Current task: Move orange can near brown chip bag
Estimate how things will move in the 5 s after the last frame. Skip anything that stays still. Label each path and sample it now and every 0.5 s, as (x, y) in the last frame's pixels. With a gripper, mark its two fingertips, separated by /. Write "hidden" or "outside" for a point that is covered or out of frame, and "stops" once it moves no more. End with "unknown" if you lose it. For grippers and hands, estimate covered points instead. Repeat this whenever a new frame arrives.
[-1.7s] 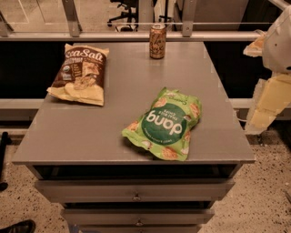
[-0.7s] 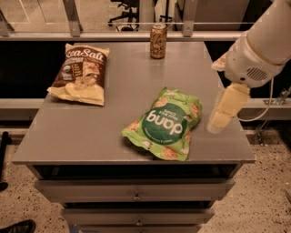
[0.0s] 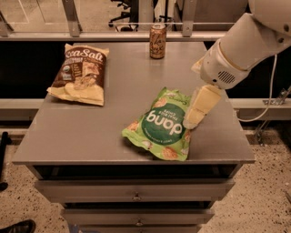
robot gripper: (188, 126)/(192, 69) (175, 118)/(183, 65) (166, 107)/(179, 58) (161, 93)/(179, 50) (156, 80)/(178, 42) (152, 73)/(178, 37) (149, 66)/(178, 32) (146, 59)/(177, 27) (143, 55)/(174, 26) (142, 51)/(171, 27) (147, 47)/(167, 31)

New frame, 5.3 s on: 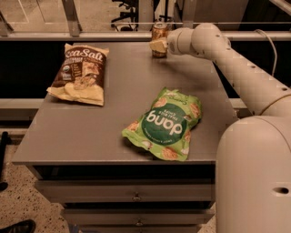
orange can: (160, 40) (156, 39) (151, 39) (146, 39) (136, 45) (127, 55) (119, 65) (109, 67) (100, 69) stops
brown chip bag: (80, 75) (80, 75) (80, 75) (80, 75) (80, 75) (80, 75) (80, 75) (77, 75) (73, 75) stops
robot gripper: (151, 45)/(165, 34) (147, 45)/(162, 33) (142, 45)/(157, 32) (137, 46)/(153, 32) (128, 52)/(144, 35) (118, 63)/(134, 45) (110, 72)/(126, 54) (101, 74)/(115, 56) (91, 77)/(105, 58) (95, 84)/(108, 51) (107, 80)/(121, 41)

